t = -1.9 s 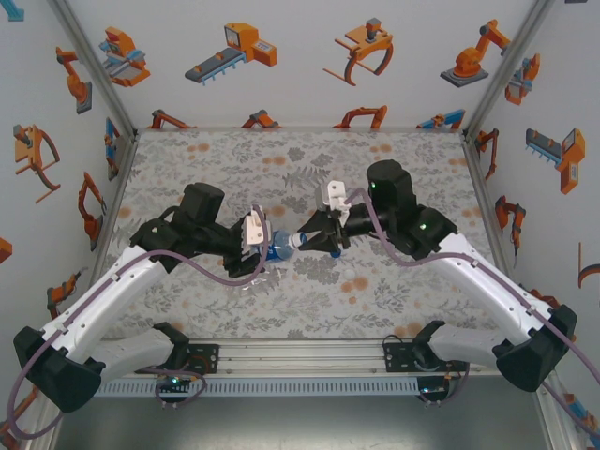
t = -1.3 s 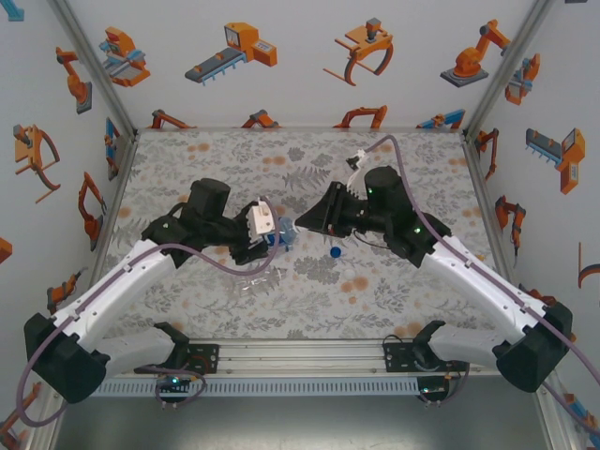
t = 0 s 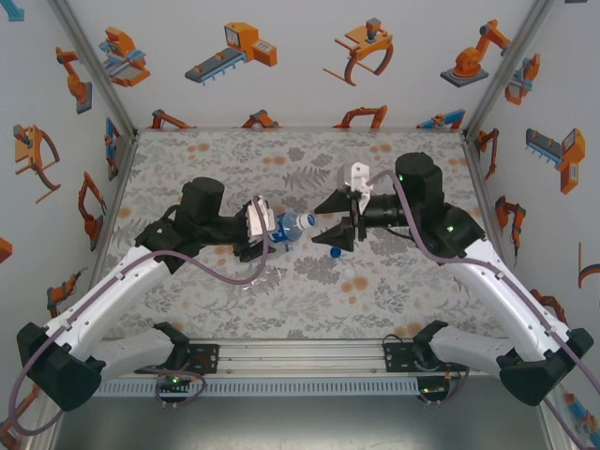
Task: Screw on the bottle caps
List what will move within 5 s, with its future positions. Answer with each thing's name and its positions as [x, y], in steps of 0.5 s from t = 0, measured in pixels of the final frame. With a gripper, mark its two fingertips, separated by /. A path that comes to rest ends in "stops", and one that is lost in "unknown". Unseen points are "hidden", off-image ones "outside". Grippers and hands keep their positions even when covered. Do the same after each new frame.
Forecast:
robot's left gripper: [279, 221]/[283, 244] [280, 227]/[282, 249] [280, 228]/[282, 250] [280, 225]/[283, 247] [283, 223]/[287, 243] [288, 221]/[291, 242] [289, 235]/[288, 256] [288, 237]/[288, 258] [288, 237]/[288, 258] [288, 236]/[288, 257] [287, 225]/[290, 245]
robot's right gripper: [310, 228]/[312, 203] [306, 231]/[304, 208] [303, 227]/[302, 210] [302, 210]/[306, 201] [313, 197]/[319, 204] [309, 199]/[319, 190] [308, 228]/[307, 203] [307, 233]/[306, 215] [307, 232]/[306, 216] [305, 225]/[306, 214] [312, 200]/[319, 205]

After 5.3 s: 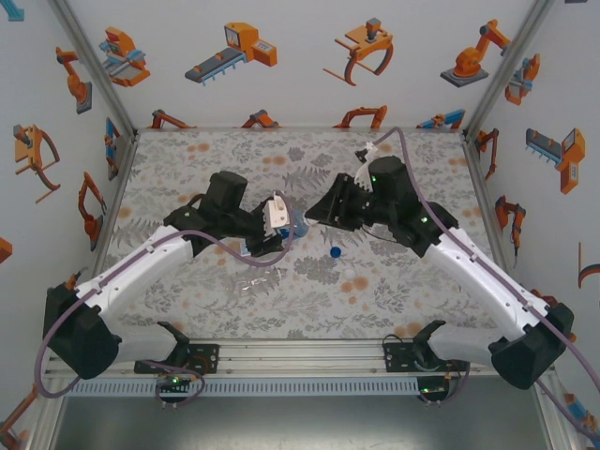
blue-labelled bottle: [285, 227] [281, 233] [280, 238] [280, 237] [284, 226] [286, 225] [284, 237] [284, 241] [283, 243] [287, 229] [289, 227]
white cap with blue top: [311, 218] [308, 224] [307, 229] [306, 229] [310, 216] [312, 215] [311, 229] [311, 233] [310, 234] [314, 220] [316, 217]
robot's left gripper: [290, 222]/[293, 242] [289, 229]/[289, 250] [288, 236]/[287, 258] [286, 235]/[286, 256] [288, 220]/[291, 239] [292, 219]/[294, 239] [291, 235]/[291, 256] [292, 239]/[290, 260] [291, 240]/[290, 261] [294, 222]/[297, 242] [297, 219]/[300, 239]
robot's right gripper: [314, 197]/[323, 202] [307, 225]/[310, 204] [305, 233]/[304, 213] [302, 216]/[302, 216] [320, 196]/[324, 199] [318, 190]/[331, 186] [310, 235]/[310, 212] [308, 237]/[306, 218] [306, 234]/[305, 221] [318, 197]/[326, 199] [315, 195]/[328, 195]

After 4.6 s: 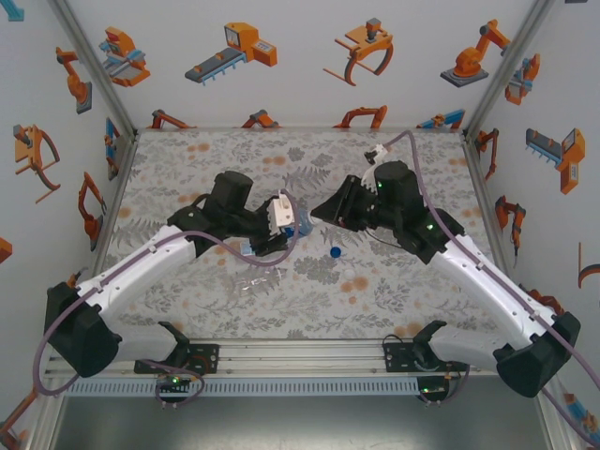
blue-labelled bottle: [288, 226] [290, 228] [287, 240] [286, 245] [286, 243] [287, 237] [289, 232] [292, 236] [291, 246] [289, 250] [288, 251]
white cap with blue top: [315, 217] [317, 217] [315, 232] [314, 238] [314, 235] [314, 229] [316, 223] [319, 229] [319, 239] [317, 243] [317, 245]
robot's left gripper: [294, 220]/[297, 240] [298, 222]/[300, 242] [295, 240]/[293, 260] [294, 243]/[292, 263] [294, 243]/[292, 263] [293, 238]/[292, 258] [293, 225]/[296, 245] [299, 230]/[299, 250] [298, 247]/[295, 266] stops
robot's right gripper: [321, 196]/[328, 200] [312, 202]/[325, 196] [311, 240]/[310, 218] [309, 240]/[308, 223] [309, 238]/[308, 223] [307, 221]/[311, 212] [321, 200]/[328, 205] [312, 214]/[324, 201] [312, 244]/[311, 225] [312, 246]/[310, 229] [312, 248]/[310, 233]

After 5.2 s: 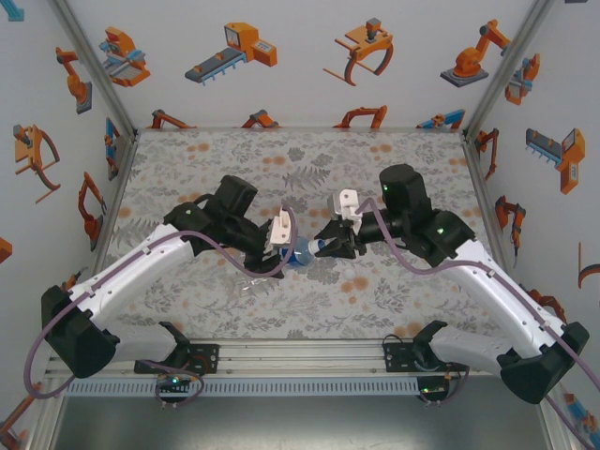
blue-labelled bottle: [288, 251] [288, 239] [292, 232] [316, 209] [340, 186] [352, 177] [353, 176] hidden hidden hidden [353, 176]
white cap with blue top: [317, 246] [314, 232] [318, 221] [333, 197] [348, 172] [355, 162] [356, 161] hidden hidden hidden [356, 161]
robot's left gripper: [296, 250]/[293, 270] [295, 235]/[295, 255] [296, 224]/[297, 244] [291, 209]/[298, 245] [258, 205]/[274, 239] [222, 211]/[249, 237] [222, 212]/[249, 237] [227, 215]/[253, 240] [221, 213]/[248, 235] [206, 206]/[237, 225] [201, 203]/[233, 220]
robot's right gripper: [311, 246]/[310, 233] [315, 214]/[321, 212] [324, 202]/[331, 208] [329, 186]/[338, 190] [345, 153]/[355, 153] [351, 142]/[361, 141] [349, 147]/[363, 146] [348, 140]/[366, 138] [314, 175]/[328, 166] [279, 235]/[281, 218] [255, 270]/[251, 251]

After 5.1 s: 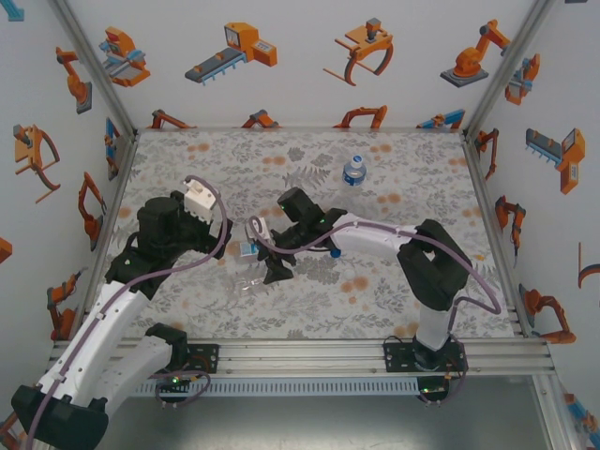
clear unlabelled bottle: [257, 281] [256, 283] [258, 281] [265, 272] [275, 261] [280, 252] [279, 252] [279, 252] [278, 250] [280, 229] [279, 195]
robot's left gripper: [201, 203]/[233, 220] [201, 203]/[233, 220] [208, 205]/[238, 224] [250, 222]/[266, 242] [266, 230]/[273, 248] [279, 240]/[282, 254] [282, 243]/[284, 255] [282, 245]/[284, 254] [283, 245]/[284, 255] [274, 222]/[280, 234] [276, 192]/[280, 208]
robot's right gripper: [255, 276]/[250, 257] [259, 294]/[254, 274] [260, 292]/[256, 276] [276, 279]/[270, 260] [289, 265]/[281, 248] [293, 258]/[283, 247] [292, 255]/[281, 246] [291, 256]/[280, 247] [294, 255]/[277, 238] [299, 232]/[313, 197] [301, 173]/[316, 161]

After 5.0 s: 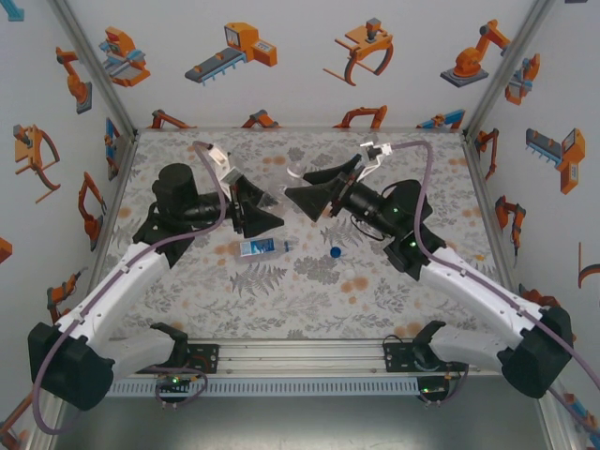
clear unlabelled bottle: [278, 192] [282, 180] [292, 183] [299, 185] [296, 185] [279, 180] [265, 183] [259, 193] stops
robot's left gripper: [276, 191]/[280, 206] [288, 183]/[290, 200] [300, 189]/[300, 206] [309, 189]/[309, 207] [313, 192]/[312, 208] [301, 191]/[303, 206] [273, 190]/[276, 204] [266, 202]/[270, 214] [263, 199]/[268, 212] stops
robot's right gripper: [300, 172]/[313, 161] [299, 159]/[304, 149] [292, 169]/[299, 158] [292, 173]/[298, 163] [294, 173]/[302, 162] [309, 169]/[325, 154] [321, 190]/[342, 188] [337, 239]/[357, 240] [341, 253]/[359, 255] stops

